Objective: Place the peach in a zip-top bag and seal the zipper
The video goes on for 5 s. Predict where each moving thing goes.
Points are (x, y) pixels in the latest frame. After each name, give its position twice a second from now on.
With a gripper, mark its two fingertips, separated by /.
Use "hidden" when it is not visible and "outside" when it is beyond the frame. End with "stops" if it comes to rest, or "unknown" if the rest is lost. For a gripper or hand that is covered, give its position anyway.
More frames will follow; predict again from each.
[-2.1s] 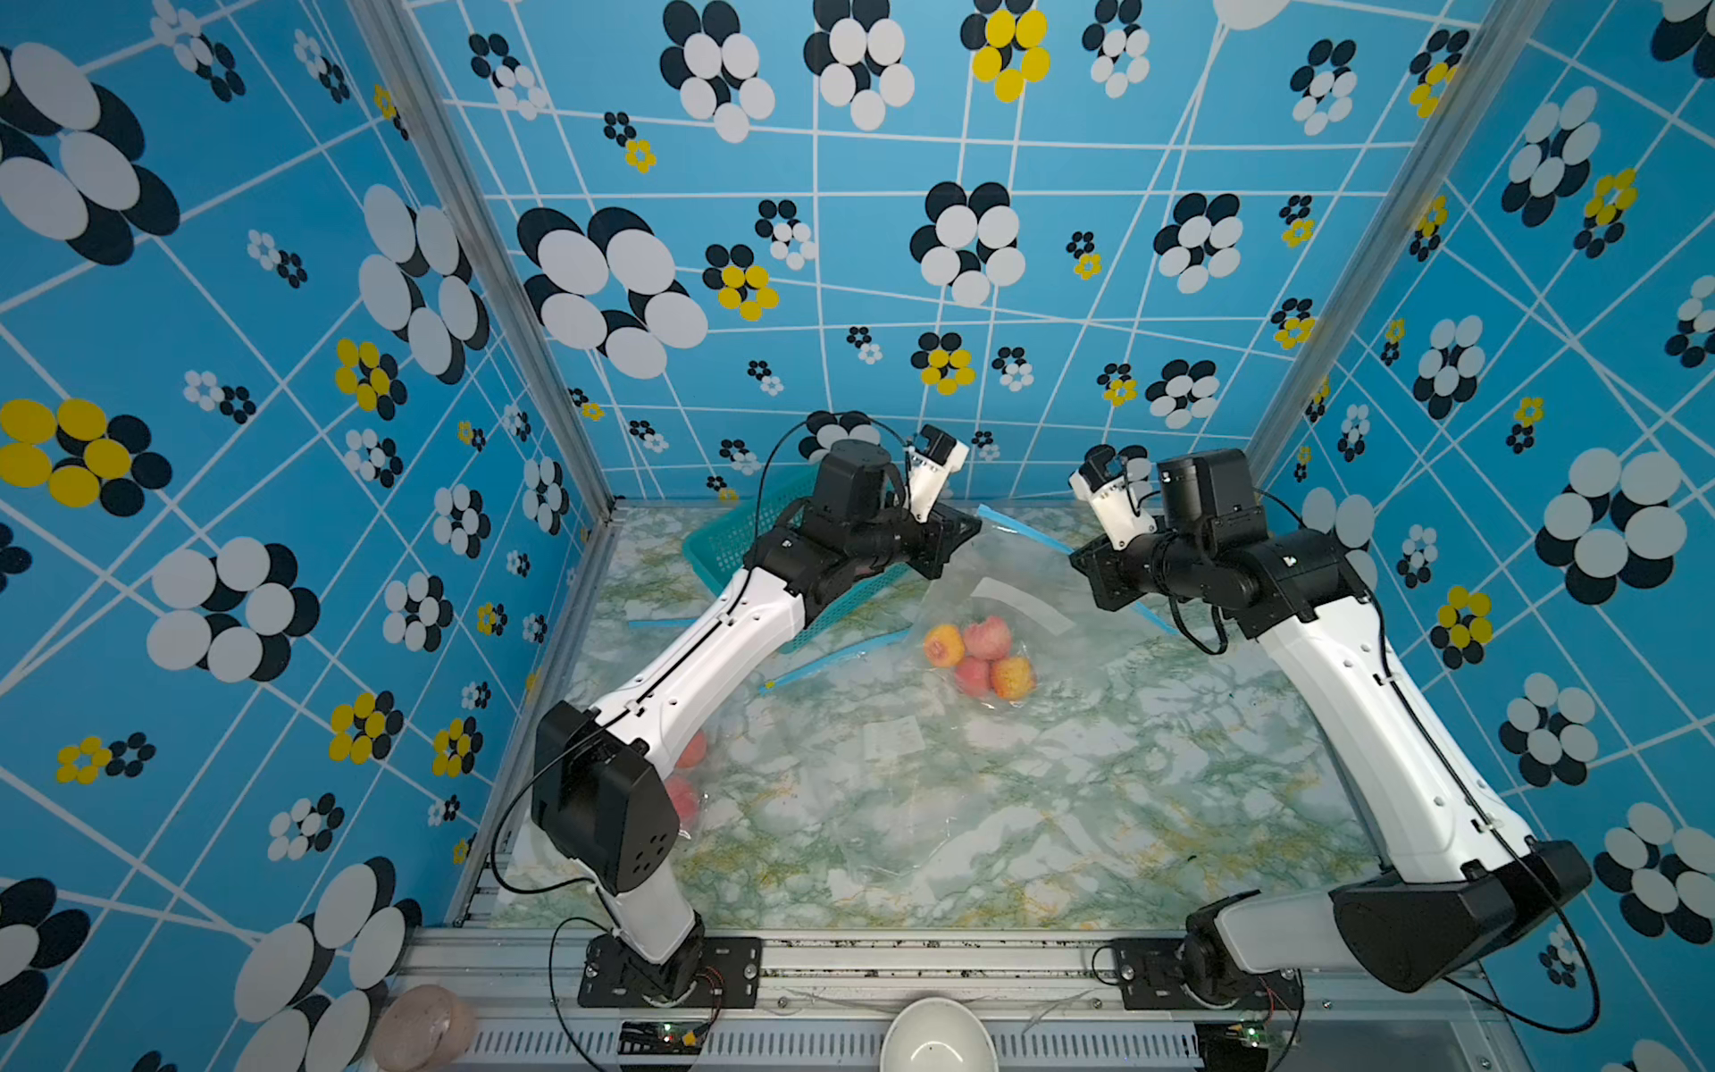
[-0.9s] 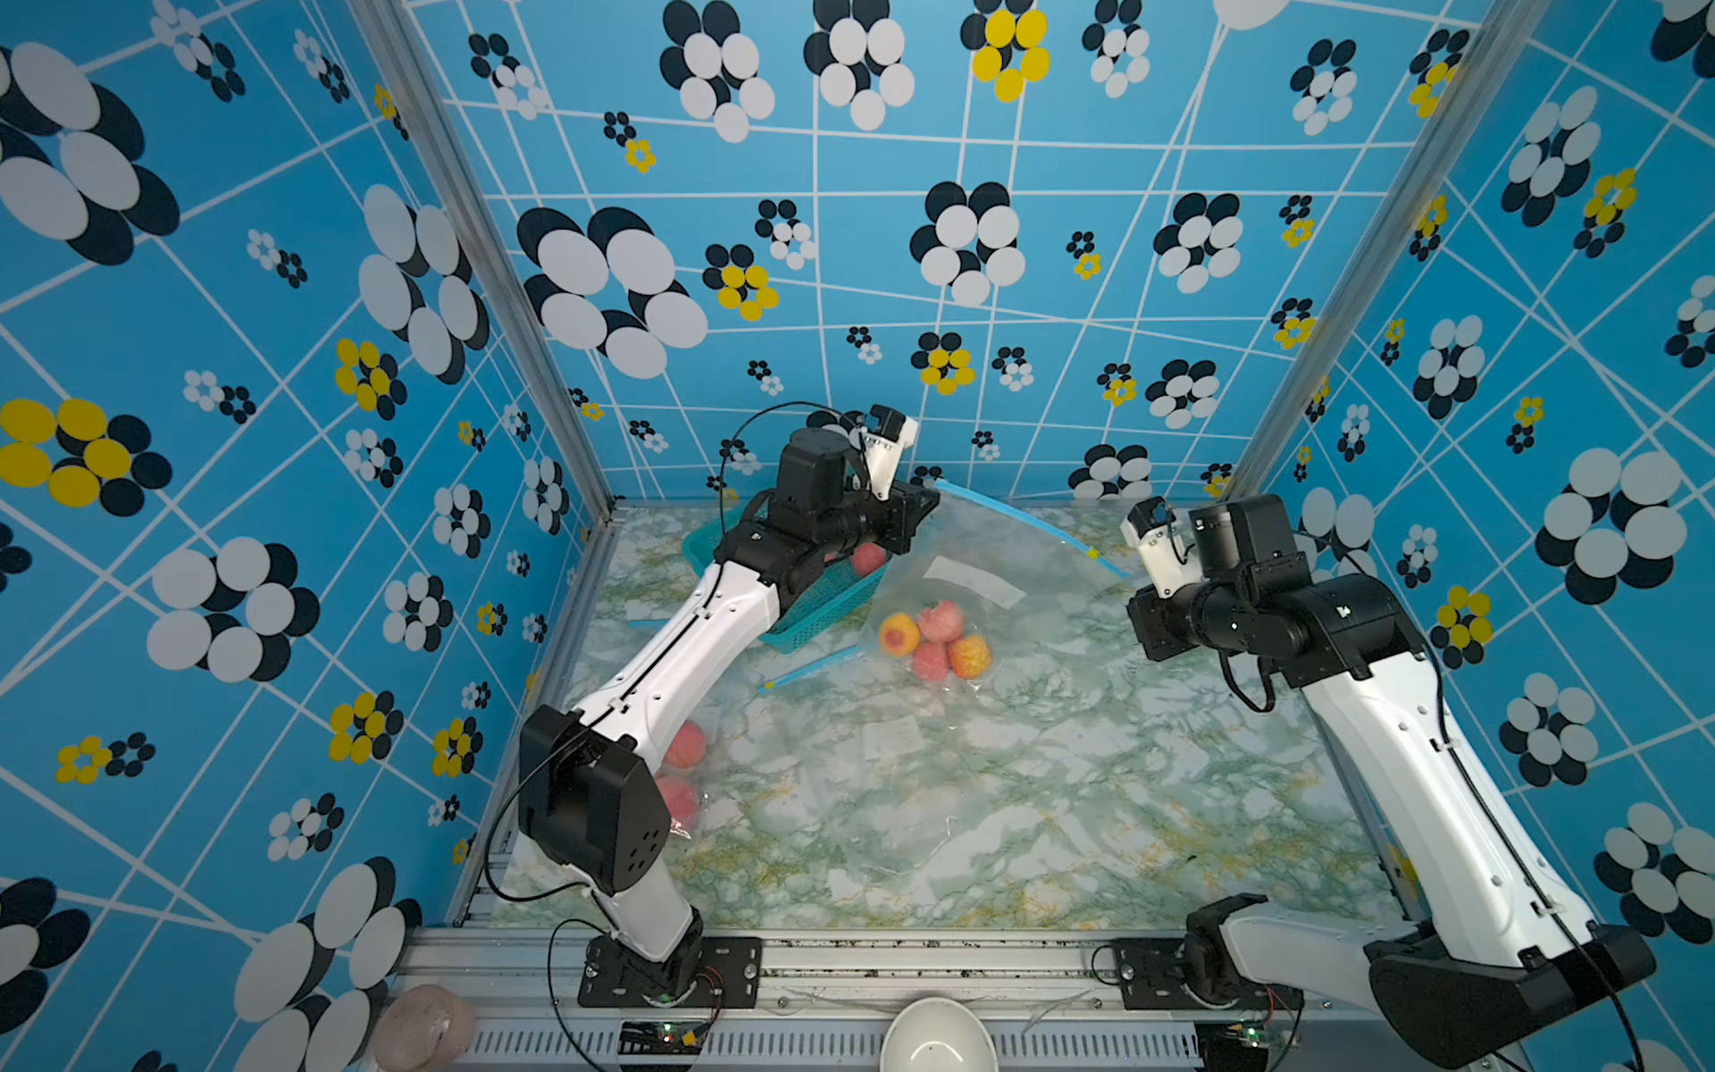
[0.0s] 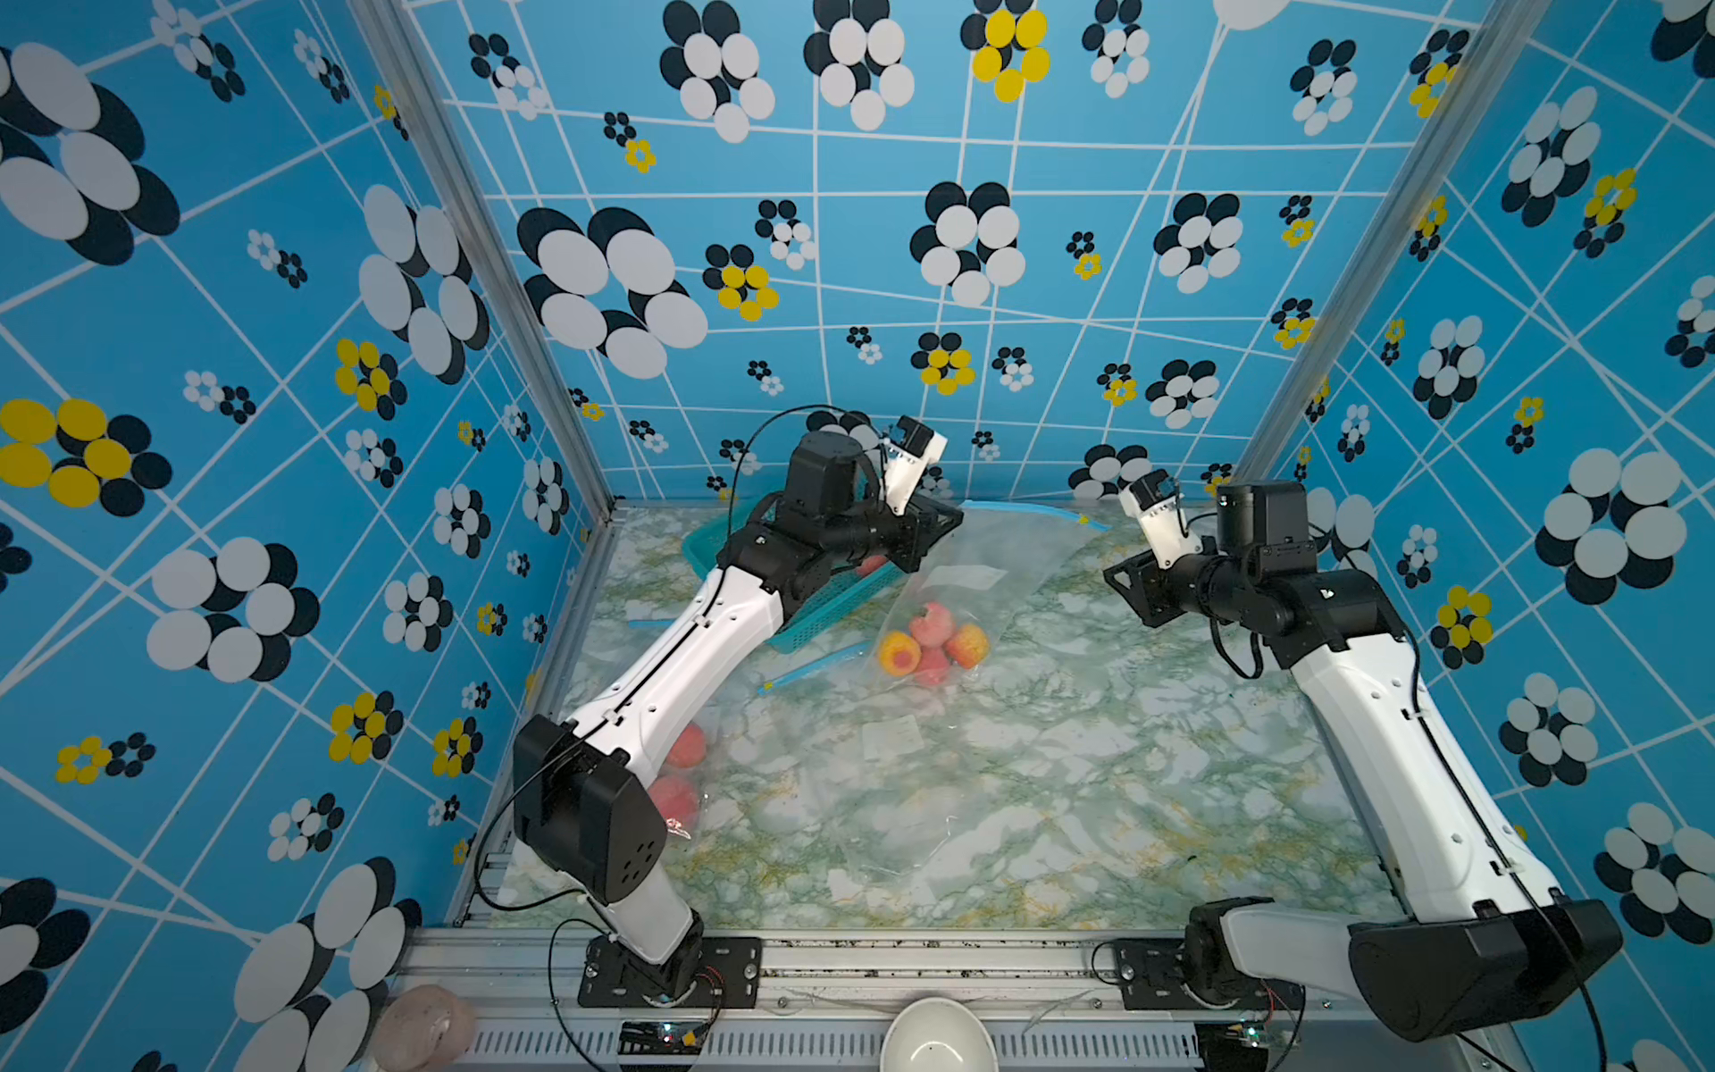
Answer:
right gripper: (1101, 571)/(1117, 592) (1107, 563)/(1123, 576) (1099, 547)/(1112, 557) (1085, 560)/(1099, 568) (1088, 547)/(1099, 557) (1091, 547)/(1099, 557) (1089, 558)/(1094, 567) (1094, 549)/(1099, 560) (1099, 553)/(1104, 563) stops

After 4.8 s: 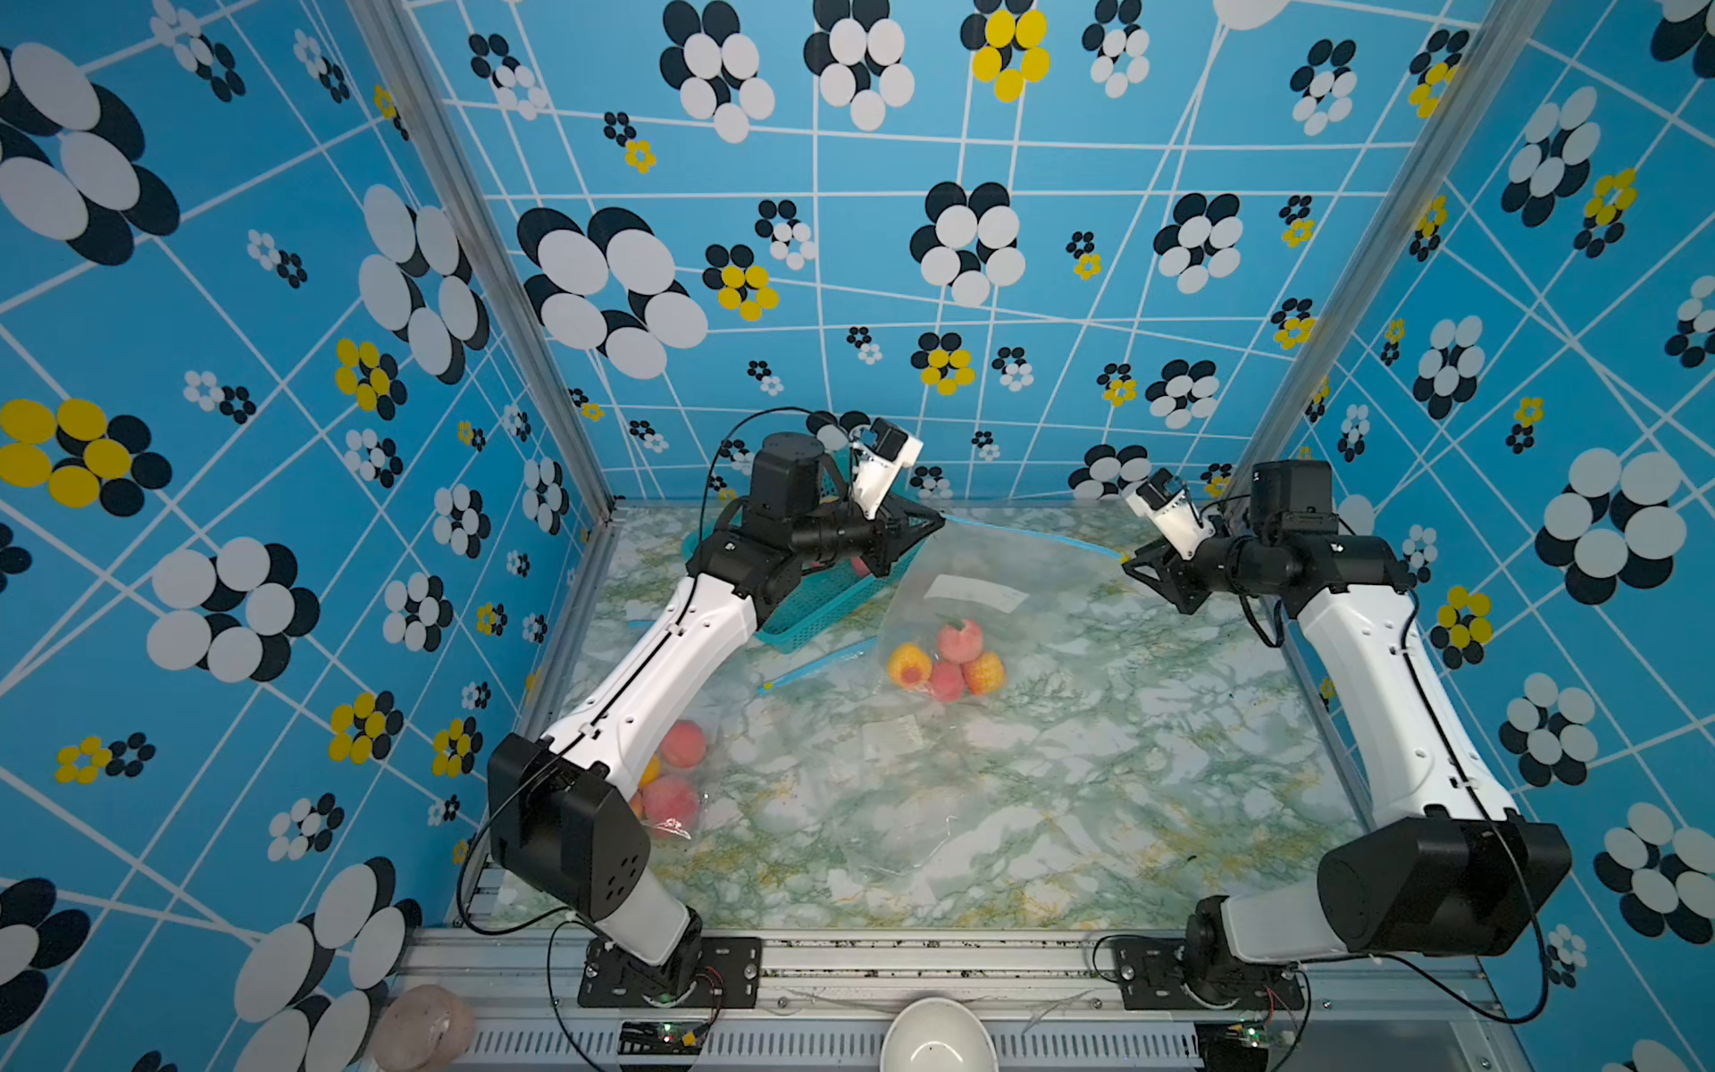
clear zip-top bag with peaches: (986, 603) (977, 607) (975, 611) (988, 617) (998, 623) (1045, 620) (1206, 728) (1243, 750) (1237, 734) (1212, 697) (1204, 686)
left gripper: (946, 517)/(943, 525) (979, 531)/(977, 539) (995, 535)/(992, 544) (1003, 536)/(1001, 544) (1009, 542)/(1006, 550) (1030, 553)/(1027, 561) (1167, 675)/(1162, 685) (1163, 678)/(1158, 689) (1112, 634)/(1105, 647) (1056, 580)/(1044, 605) (1017, 577)/(1003, 608)
right gripper: (1123, 563)/(1128, 571) (1076, 525)/(1090, 553) (1067, 532)/(1070, 573) (1067, 536)/(1067, 579) (1069, 542)/(1071, 568) (1129, 550)/(1132, 570) (1249, 646)/(1254, 672) (1245, 643)/(1251, 669) (1209, 607)/(1217, 632) (1191, 574)/(1196, 601) (1180, 554)/(1189, 583)

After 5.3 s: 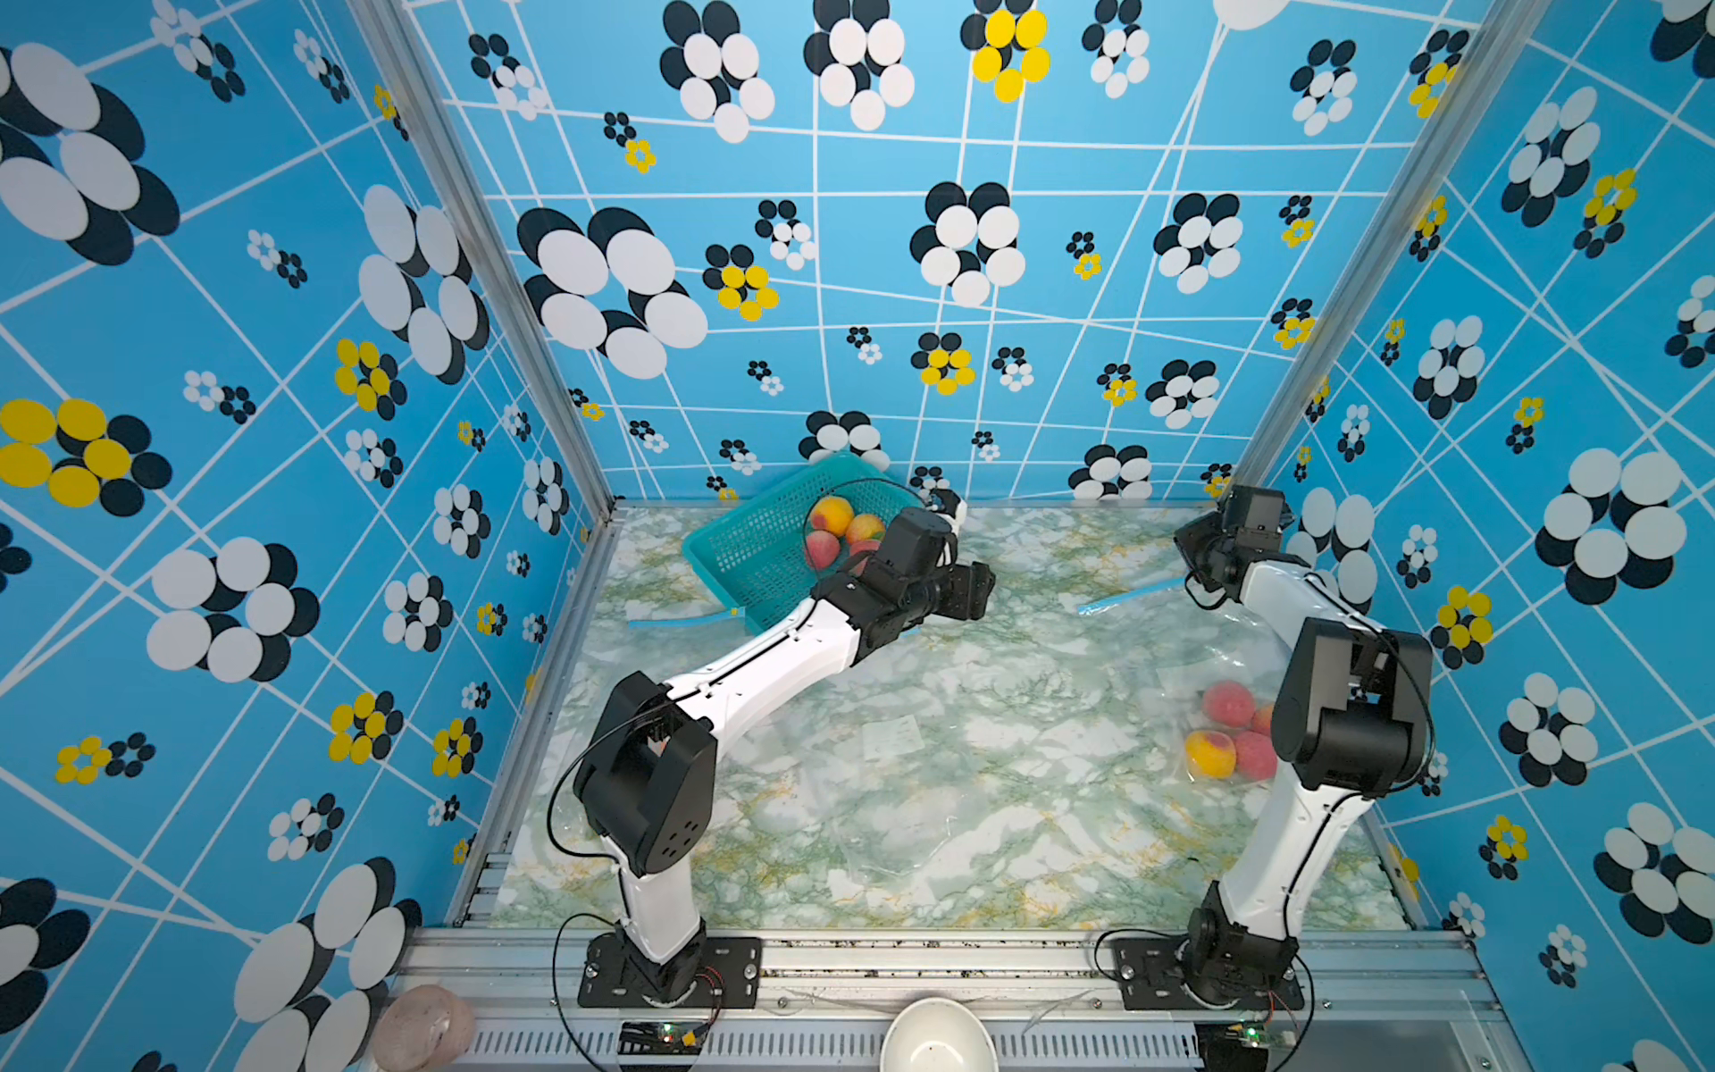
empty clear zip-top bag: (884, 750) (884, 750) (884, 750) (884, 750) (884, 750) (884, 745) (922, 724) (931, 724) (938, 724) stops
left gripper: (994, 574)/(981, 608) (935, 606)/(921, 641) (881, 636)/(867, 671) (854, 651)/(840, 686) (849, 653)/(837, 684) (844, 659)/(839, 675) (871, 622)/(866, 638) (899, 599)/(894, 613) (923, 583)/(918, 594) (931, 592)/(926, 603) (939, 601)/(934, 612)
right gripper: (1174, 536)/(1187, 565) (1064, 573)/(1074, 595) (965, 614)/(973, 629) (919, 657)/(930, 670) (910, 655)/(921, 668) (916, 649)/(930, 659) (951, 616)/(962, 630) (965, 619)/(974, 631) stops

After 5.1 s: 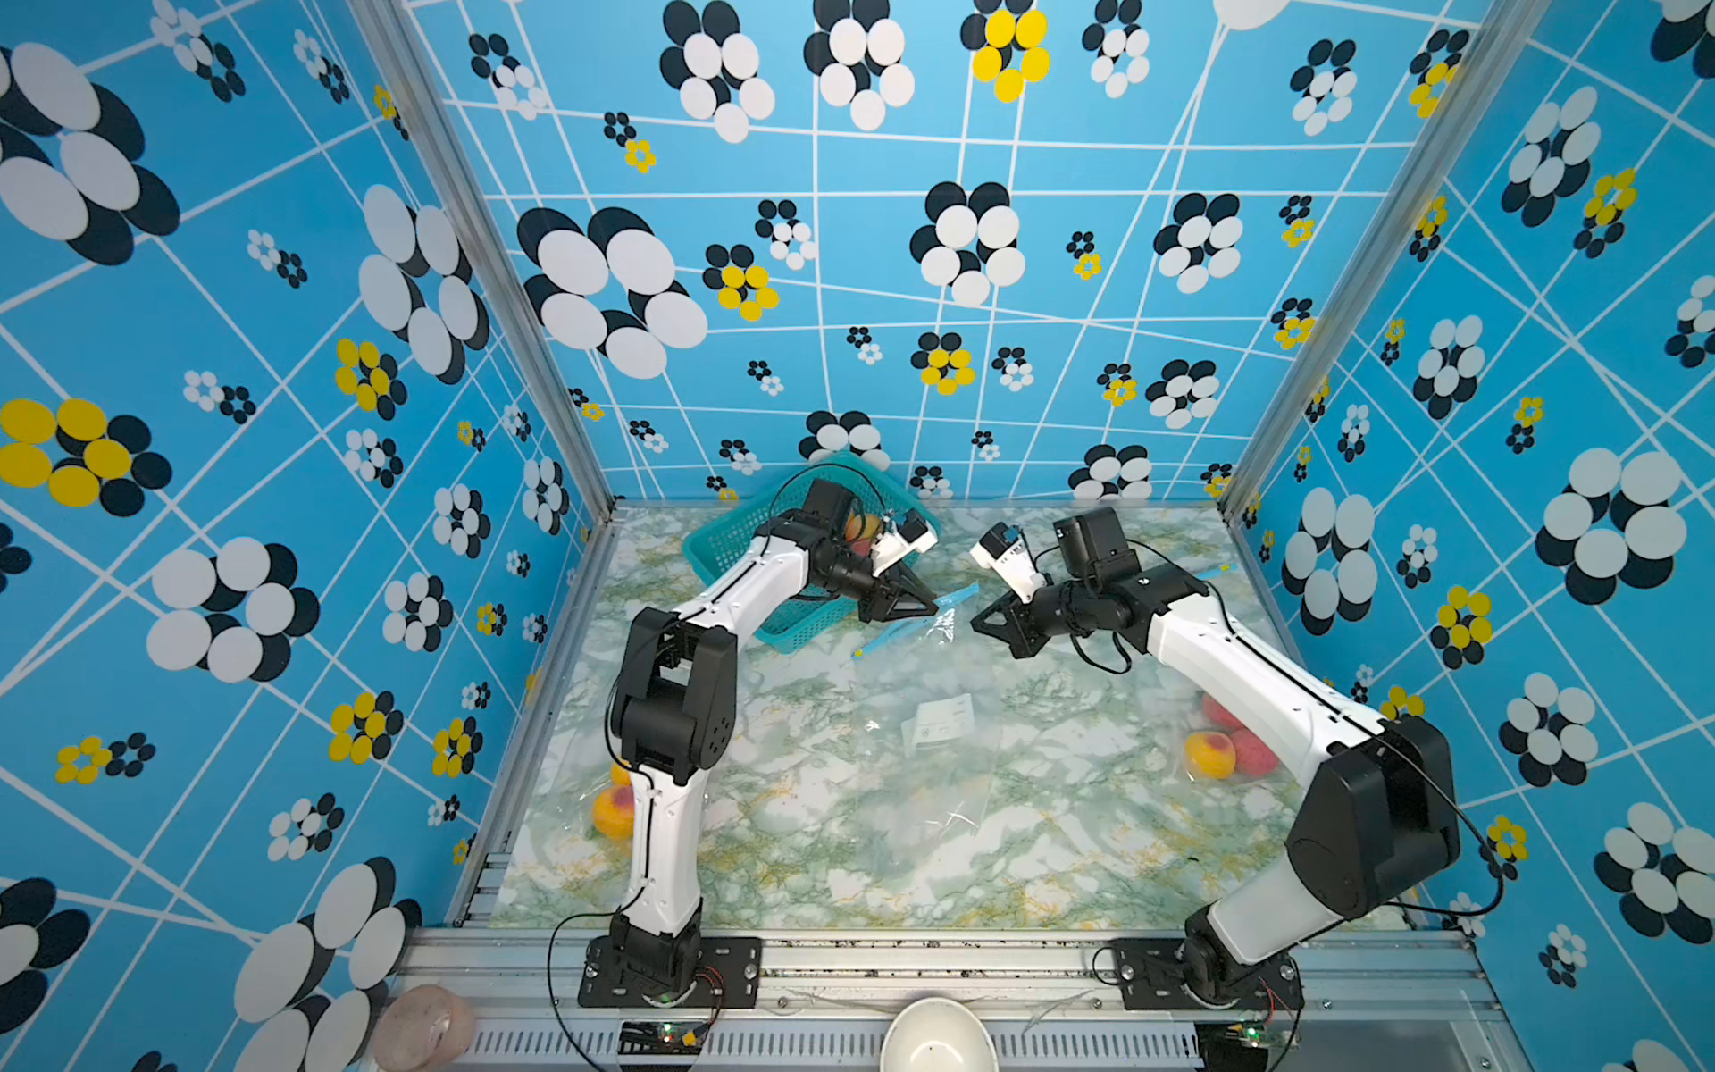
empty clear zip-top bag: (943, 734) (945, 753) (946, 772) (946, 772) (946, 772) (946, 772) (946, 772) (937, 787) stops
left gripper: (941, 603)/(935, 614) (920, 569)/(911, 588) (900, 536)/(887, 563) (900, 628)/(889, 660) (899, 696)/(888, 730) (896, 748)/(885, 780) (895, 761)/(884, 796) (895, 761)/(886, 796) (896, 759)/(888, 794) (896, 742)/(886, 777) (875, 718)/(867, 750)
right gripper: (970, 619)/(978, 630) (975, 619)/(985, 631) (981, 619)/(991, 632) (962, 623)/(972, 636) (953, 634)/(964, 646) (952, 651)/(962, 659) (951, 657)/(962, 665) (954, 674)/(963, 681) (958, 681)/(968, 687) (979, 678)/(990, 688) (1004, 709)/(1014, 719)

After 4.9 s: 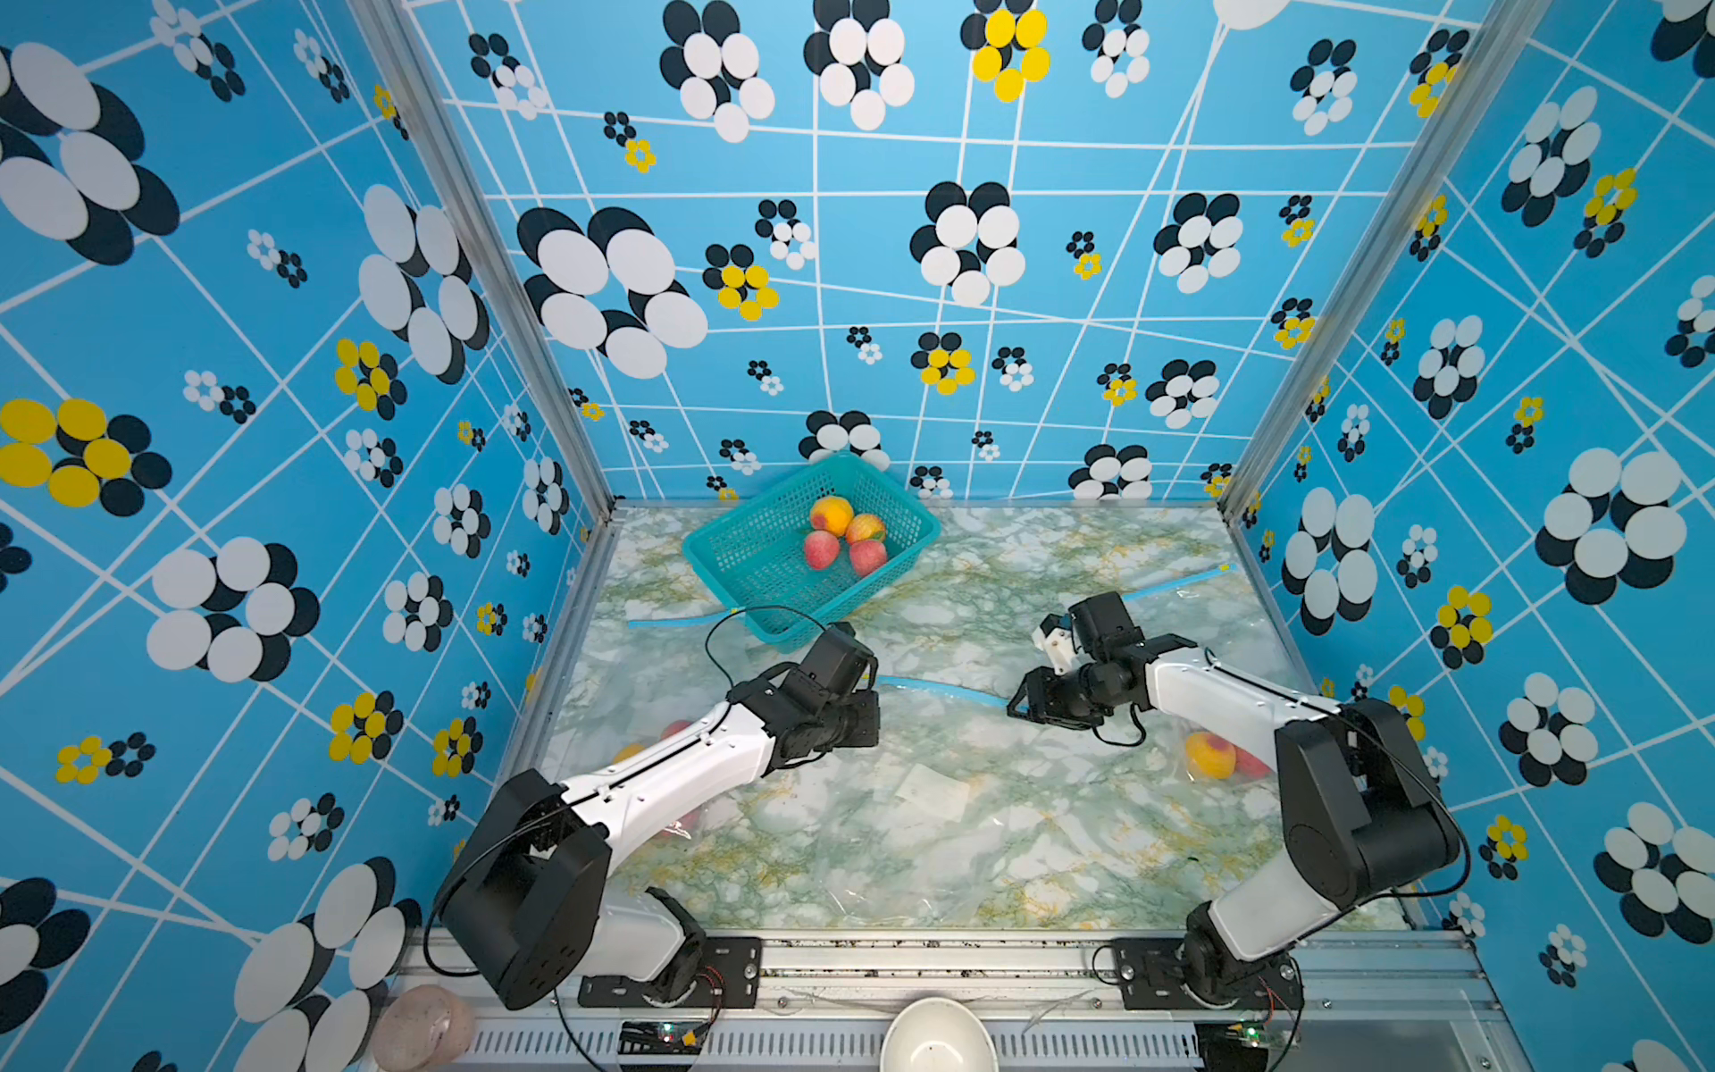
empty clear zip-top bag: (930, 796) (932, 791) (935, 760) (935, 705) (957, 662) (963, 663) (968, 672) (985, 669) (1000, 664) (989, 660) (978, 657)
left gripper: (879, 710)/(871, 742) (871, 735)/(863, 768) (877, 699)/(867, 730) (879, 606)/(863, 631) (898, 583)/(880, 602) (903, 575)/(886, 591) (904, 569)/(889, 582) (909, 577)/(899, 587) (915, 595)/(908, 603) (924, 610)/(917, 618) (932, 624)/(927, 632)
right gripper: (1005, 708)/(1016, 718) (998, 704)/(1006, 712) (987, 664)/(995, 672) (977, 595)/(983, 603) (980, 560)/(983, 568) (978, 567)/(982, 575) (975, 579)/(981, 587) (975, 577)/(980, 585) (974, 570)/(979, 578) stops

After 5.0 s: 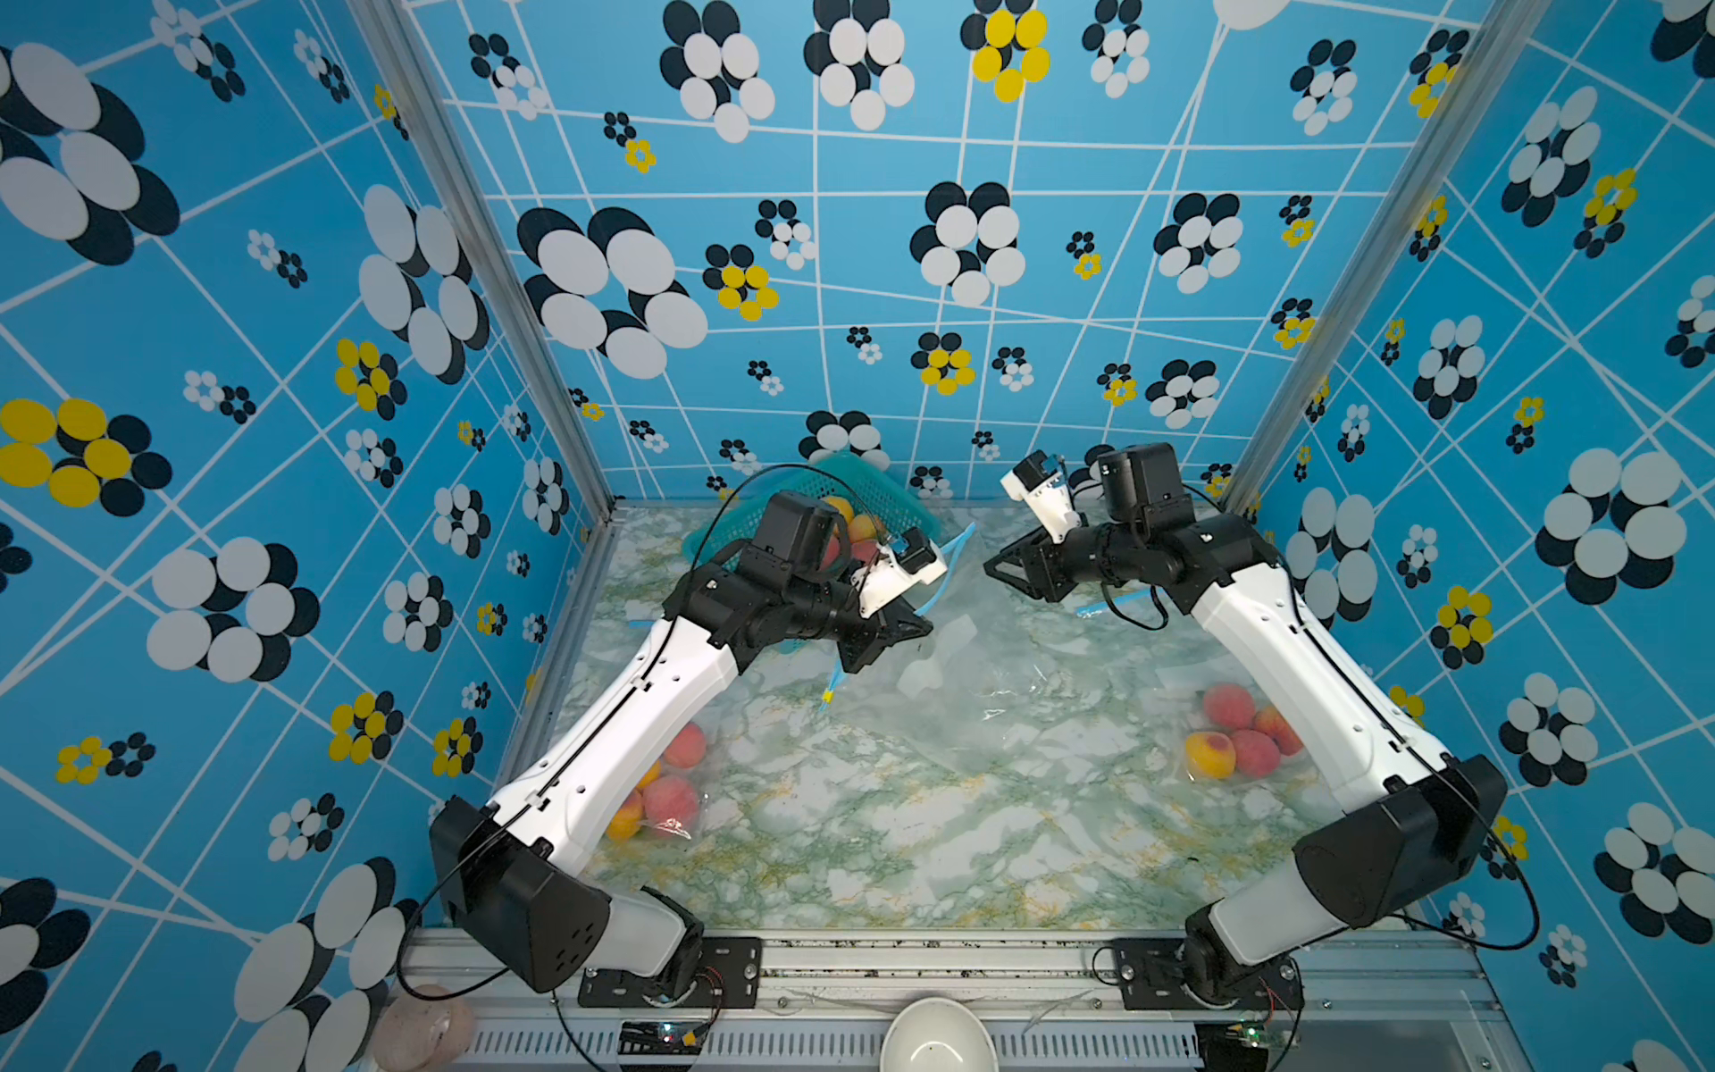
empty clear zip-top bag: (978, 657) (987, 661) (1006, 674) (1011, 679) (1023, 684) (1042, 698) (1056, 713) stops
teal plastic basket: (812, 547) (812, 547) (812, 547) (812, 547) (812, 547) (812, 547) (812, 547) (815, 549) (828, 559) (848, 576) (860, 587)
left gripper: (932, 624)/(927, 632) (952, 622)/(946, 631) (973, 621)/(965, 631) (972, 622)/(964, 633) (979, 624)/(970, 637) (951, 592)/(938, 607) (901, 560)/(884, 580) (877, 564)/(859, 591) (892, 572)/(875, 598) (917, 575)/(899, 600) (932, 576)/(914, 600)
right gripper: (983, 563)/(989, 571) (1009, 544)/(1017, 562) (978, 574)/(980, 597) (979, 577)/(982, 598) (983, 585)/(986, 605) (995, 602)/(998, 618) (998, 618)/(1001, 631) stops

